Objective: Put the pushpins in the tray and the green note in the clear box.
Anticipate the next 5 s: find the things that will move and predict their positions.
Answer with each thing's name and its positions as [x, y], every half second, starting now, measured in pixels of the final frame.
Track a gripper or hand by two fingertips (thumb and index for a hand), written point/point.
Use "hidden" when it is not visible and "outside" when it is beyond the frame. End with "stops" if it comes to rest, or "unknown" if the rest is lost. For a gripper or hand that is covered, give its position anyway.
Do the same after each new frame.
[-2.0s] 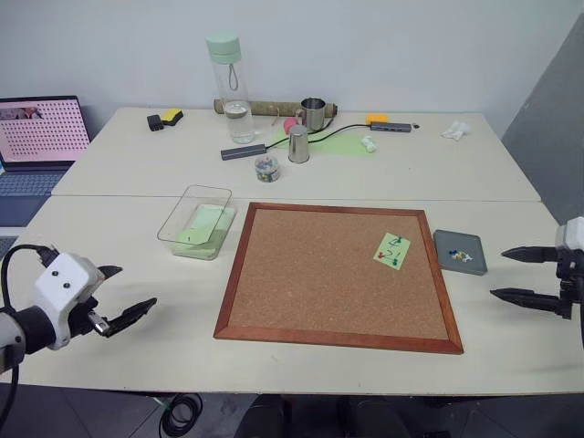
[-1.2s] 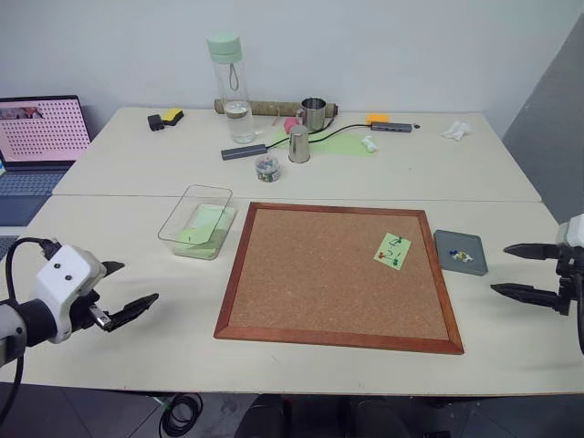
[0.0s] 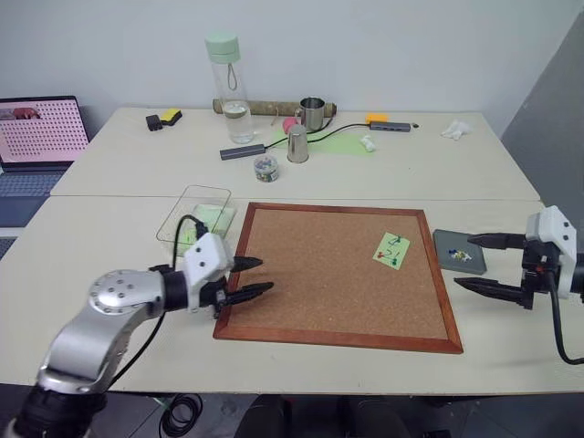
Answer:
green pushpin: [399, 240] [399, 240] [399, 240] [399, 240] [400, 235] [401, 225] [441, 224] [453, 246] hidden hidden hidden
left gripper: [274, 284]/[264, 262] [328, 273]/[326, 270] [337, 276]/[334, 272] stops
right gripper: [454, 279]/[466, 239] [408, 260]/[422, 221] [386, 246]/[402, 216] [394, 243]/[402, 229] [398, 235]/[401, 230] [399, 224]/[401, 222] [438, 223]/[440, 220] [450, 245]/[460, 237] [423, 250]/[437, 229] [403, 257]/[411, 244] [391, 261]/[393, 257]
human hand: outside outside [7, 205]/[20, 208] [4, 206]/[15, 210] [21, 198]/[33, 198] [49, 183]/[64, 178] [42, 173]/[63, 167] outside outside outside outside

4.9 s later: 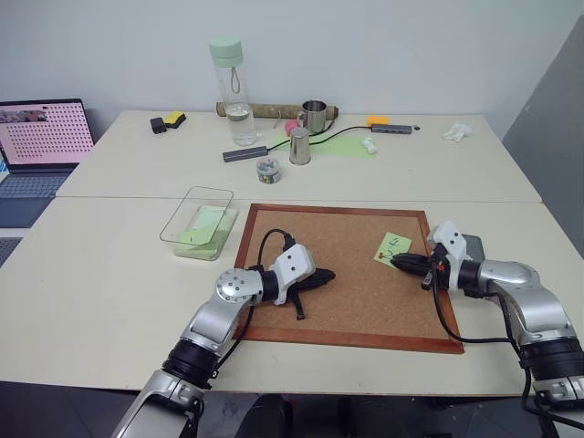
green paper note: [392, 251] [392, 251] [390, 249] [390, 249] [390, 249] [390, 249] [390, 247] [391, 240] [391, 234] [378, 230] [365, 229]
green pushpin: [395, 262] [395, 262] [400, 244] [457, 238] [463, 247] [461, 250] [461, 250] hidden hidden hidden hidden
red pushpin: [381, 255] [381, 255] [381, 255] [381, 255] [381, 255] [381, 255] [381, 254] [381, 250] [381, 245] [370, 247] [359, 250]
left gripper: [336, 275]/[333, 272] [336, 275]/[333, 272] [335, 275]/[332, 272] [335, 275]/[332, 272] [336, 275]/[333, 272] [336, 275]/[333, 273] [334, 273]/[331, 270] [333, 267]/[329, 263] [332, 261]/[326, 257] [345, 247]/[334, 241] [361, 235]/[345, 228]
right gripper: [391, 261]/[392, 257] [391, 259]/[393, 256] [397, 242]/[399, 240] [454, 237]/[456, 234] [456, 236]/[474, 229] [398, 249]/[416, 233] [373, 256]/[385, 240] [376, 252]/[383, 241] [378, 247]/[381, 243] [368, 248]/[369, 244] [357, 252]/[358, 247]

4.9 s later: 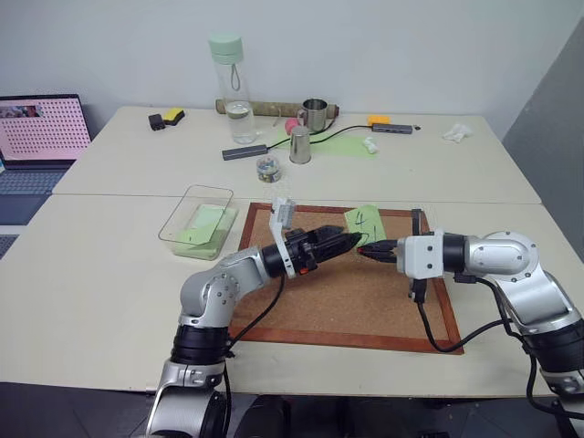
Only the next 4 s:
green paper note: [366, 229] [360, 229] [354, 230] [348, 232] [351, 234] [328, 219] [245, 187] [194, 185] [181, 207]
red pushpin: [360, 250] [356, 249] [352, 248] [406, 234] [455, 240] [454, 249] [452, 250] hidden hidden
left gripper: [361, 235]/[345, 228] [358, 234]/[347, 229] [355, 232]/[349, 230] [351, 235]/[348, 233] [353, 236]/[350, 235] [330, 222]/[327, 220] [248, 190]/[244, 188] [200, 181]/[186, 175] [192, 190]/[162, 177]
right gripper: [358, 252]/[359, 247] [354, 251]/[355, 246] [351, 250]/[351, 245] [404, 236]/[405, 231] [454, 242]/[460, 235] [453, 240]/[468, 220] [414, 227]/[425, 191] [395, 227]/[401, 186] [399, 232]/[406, 191]

